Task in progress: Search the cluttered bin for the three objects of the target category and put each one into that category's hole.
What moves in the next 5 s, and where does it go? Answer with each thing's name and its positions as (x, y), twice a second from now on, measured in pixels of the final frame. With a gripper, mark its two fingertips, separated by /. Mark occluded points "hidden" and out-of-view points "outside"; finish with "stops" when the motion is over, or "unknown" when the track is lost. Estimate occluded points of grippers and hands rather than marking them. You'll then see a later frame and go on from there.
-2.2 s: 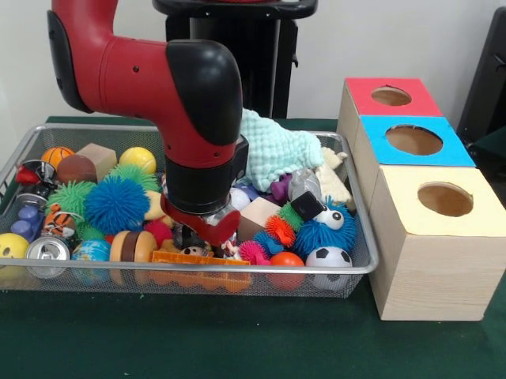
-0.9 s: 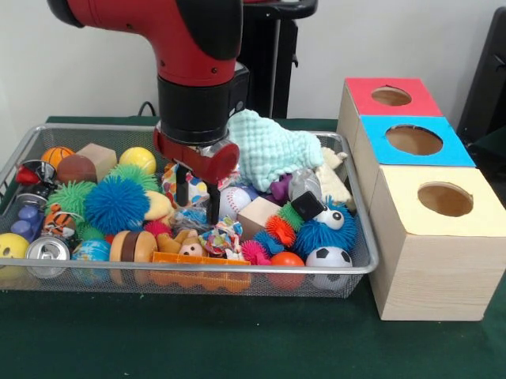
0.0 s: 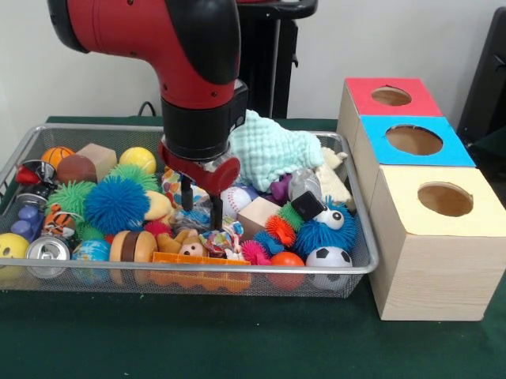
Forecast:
gripper: (207, 224)/(186, 210) (195, 216)/(175, 203) (181, 203)/(162, 190) (178, 201)/(159, 188) (182, 202)/(163, 189) (186, 203)/(166, 190) (198, 204)/(178, 192) (205, 207)/(185, 195) (206, 210)/(186, 198) (201, 211)/(182, 199) (201, 211)/(181, 198)

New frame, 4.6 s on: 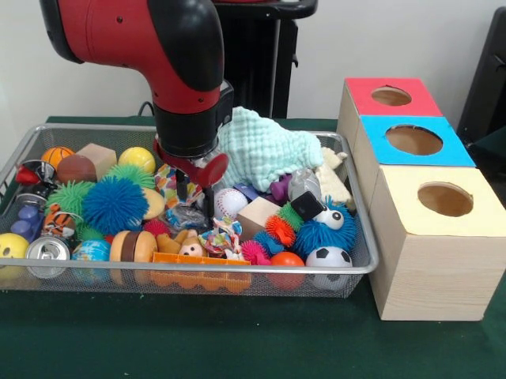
crushed clear plastic bottle: (188, 219) (188, 219) (190, 219) (189, 220) (186, 221) (186, 223) (186, 223) (187, 224) (186, 223) (181, 220) (167, 220)
polka-dot cloth: (190, 181) (190, 181) (191, 181) (191, 183) (188, 189) (188, 193) (188, 192) (189, 192) (190, 190) (195, 184) (196, 182)
gripper: (200, 211)/(181, 199) (201, 211)/(181, 198) (206, 211)/(186, 199) (204, 215)/(184, 203) (200, 227)/(180, 214) (200, 233)/(181, 220) (200, 233)/(182, 221) (191, 228)/(191, 228) (190, 227)/(190, 227) (181, 215)/(181, 215) (155, 203)/(155, 203)

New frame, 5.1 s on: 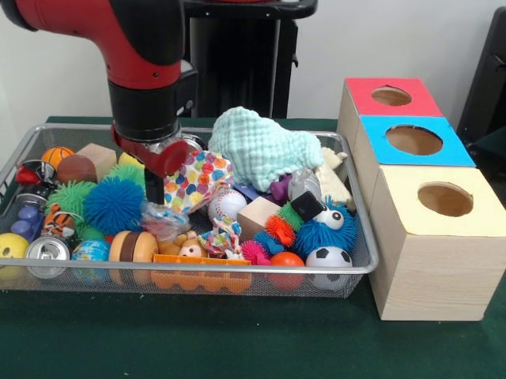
crushed clear plastic bottle: (164, 220) (164, 219) (166, 219) (172, 221) (191, 220) (191, 220) (191, 220) (191, 220) (192, 220) (190, 220) (187, 220)
gripper: (152, 201)/(152, 201) (143, 197)/(143, 197) (144, 195)/(144, 195) (141, 196)/(124, 183) (126, 189)/(108, 174) (120, 189)/(103, 174) (126, 191)/(109, 177) (162, 198)/(143, 184) (203, 207)/(181, 194) (202, 216)/(181, 204) (182, 216)/(162, 203)

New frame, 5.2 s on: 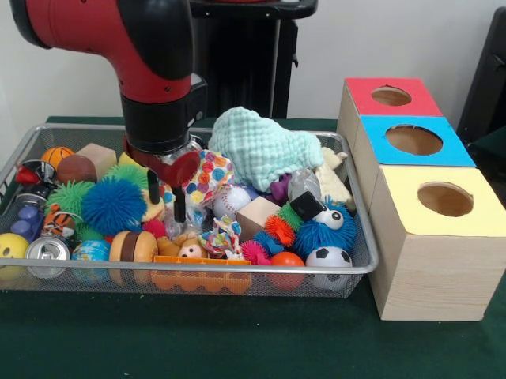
crushed clear plastic bottle: (185, 220) (194, 221) (194, 221) (194, 222) (193, 223) (194, 225) (194, 227) (196, 228) (196, 225) (199, 219) (199, 218)
gripper: (175, 216)/(156, 203) (164, 221)/(145, 208) (169, 227)/(149, 214) (182, 230)/(161, 217) (194, 233)/(174, 220) (191, 238)/(171, 226) (194, 245)/(174, 232) (199, 247)/(179, 234) (198, 245)/(178, 232) (181, 230)/(160, 217) (157, 217)/(136, 203)

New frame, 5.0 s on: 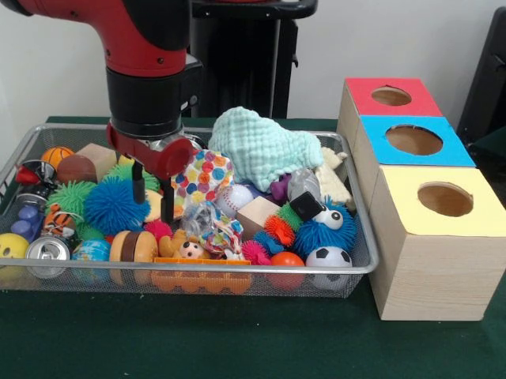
crushed clear plastic bottle: (199, 218) (199, 218) (199, 218) (199, 219) (200, 220) (199, 220) (195, 220) (185, 216) (183, 216) (185, 218) (189, 220)
gripper: (160, 218)/(138, 204) (163, 220)/(142, 207) (174, 219)/(153, 206) (213, 222)/(190, 210) (233, 222)/(210, 211) (234, 224)/(211, 212) (216, 220)/(195, 208) (198, 211)/(178, 199) (200, 212)/(180, 200) (198, 210)/(198, 210) (202, 212)/(202, 212)

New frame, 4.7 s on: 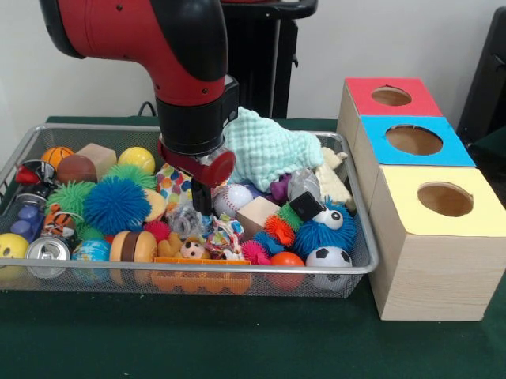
gripper: (198, 211)/(198, 211) (201, 212)/(201, 212) (211, 218)/(190, 206) (210, 220)/(189, 208) (202, 221)/(182, 209) (189, 223)/(169, 212) (185, 226)/(166, 214) (184, 226)/(166, 215) (184, 226)/(167, 216) (184, 226)/(167, 216) (176, 223)/(161, 214)

